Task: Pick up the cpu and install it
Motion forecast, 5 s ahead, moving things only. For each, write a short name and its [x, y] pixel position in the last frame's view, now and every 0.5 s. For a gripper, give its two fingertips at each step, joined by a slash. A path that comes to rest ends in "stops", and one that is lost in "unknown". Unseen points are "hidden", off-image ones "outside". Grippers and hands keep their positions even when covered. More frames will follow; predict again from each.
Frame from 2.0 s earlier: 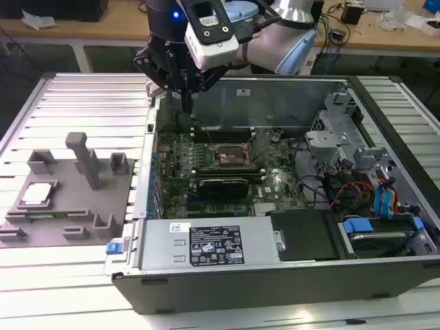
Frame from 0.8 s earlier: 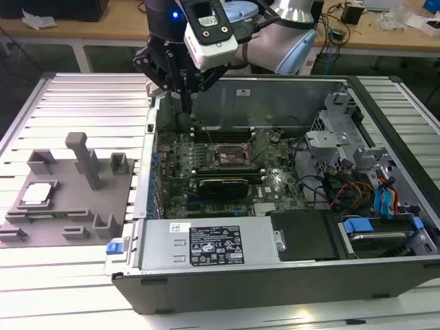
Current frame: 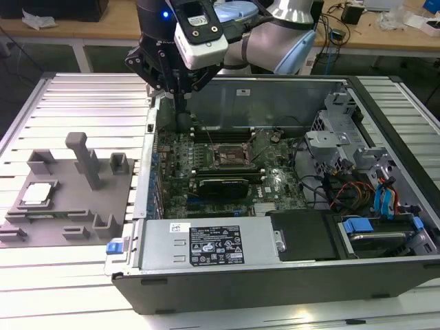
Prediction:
gripper: [183, 111]/[182, 111] [177, 111]/[177, 111] [172, 111]/[172, 111] [164, 111]/[164, 111] [159, 110]/[158, 110] [153, 110]/[153, 110] [147, 109]/[147, 109] [141, 109]/[141, 109] [136, 108]/[135, 108] [132, 108]/[131, 108] [127, 107]/[127, 107]

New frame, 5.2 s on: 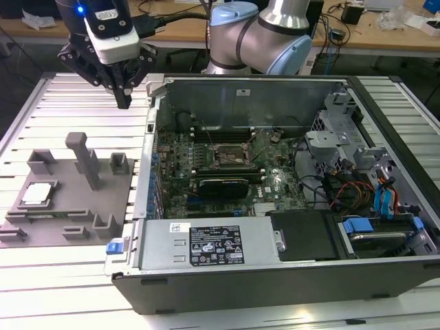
gripper: [126, 107]/[125, 107] [122, 107]/[121, 107] [115, 107]/[115, 107] [110, 107]/[109, 107] [101, 107]/[100, 107] [94, 107]/[93, 107] [87, 108]/[87, 108] [82, 108]/[81, 108] [76, 109]/[76, 109] [70, 110]/[70, 110] [63, 111]/[62, 111]

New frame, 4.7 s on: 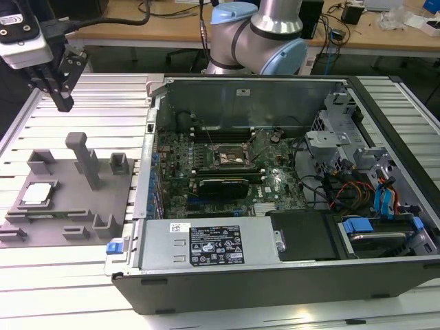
gripper: [68, 110]/[67, 110] [59, 113]/[58, 113] [51, 116]/[51, 116] [46, 118]/[45, 118] [40, 121]/[40, 121] [39, 126]/[38, 126] [37, 133]/[37, 133] [35, 140]/[35, 140] stops

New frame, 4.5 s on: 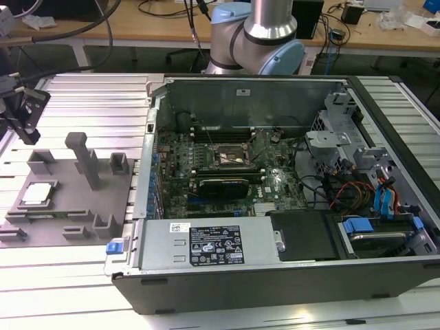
gripper: [35, 142]/[34, 142] [35, 142]/[34, 142] [32, 143]/[32, 143] [28, 148]/[28, 148] [31, 156]/[31, 156] [31, 162]/[31, 162] [29, 167]/[29, 167] [28, 173]/[28, 173] [28, 178]/[28, 178] stops

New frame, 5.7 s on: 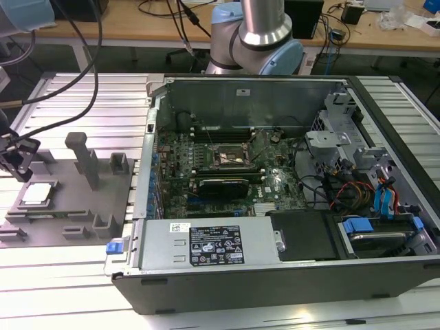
gripper: [27, 180]/[27, 180] [27, 180]/[27, 180] [28, 181]/[28, 181] [31, 185]/[31, 185] [32, 185]/[31, 185] [34, 188]/[33, 188] [35, 190]/[34, 190] [35, 190]/[34, 190] [38, 190]/[31, 190] [44, 190]/[24, 190] [48, 189]/[19, 189]

